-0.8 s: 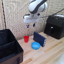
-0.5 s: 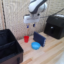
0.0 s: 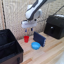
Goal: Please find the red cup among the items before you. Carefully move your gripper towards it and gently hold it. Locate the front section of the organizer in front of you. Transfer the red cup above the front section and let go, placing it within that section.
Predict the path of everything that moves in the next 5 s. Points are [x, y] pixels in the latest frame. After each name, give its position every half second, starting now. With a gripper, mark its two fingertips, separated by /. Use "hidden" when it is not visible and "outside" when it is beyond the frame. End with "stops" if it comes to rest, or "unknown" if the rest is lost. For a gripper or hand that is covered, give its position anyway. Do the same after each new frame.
red cup: [26, 39] [26, 39] [26, 39] [26, 39] [27, 39] [26, 36] [26, 32] [25, 28] [21, 25] [16, 25] [11, 33]
gripper: [32, 31]/[27, 31] [32, 35]/[27, 35] [33, 38]/[28, 39] [33, 39]/[28, 40] [31, 39]/[29, 39] [29, 37]/[29, 37] [29, 31]/[29, 31] [28, 26]/[27, 26] [24, 22]/[24, 22] [20, 22]/[20, 22] [15, 29]/[15, 29]

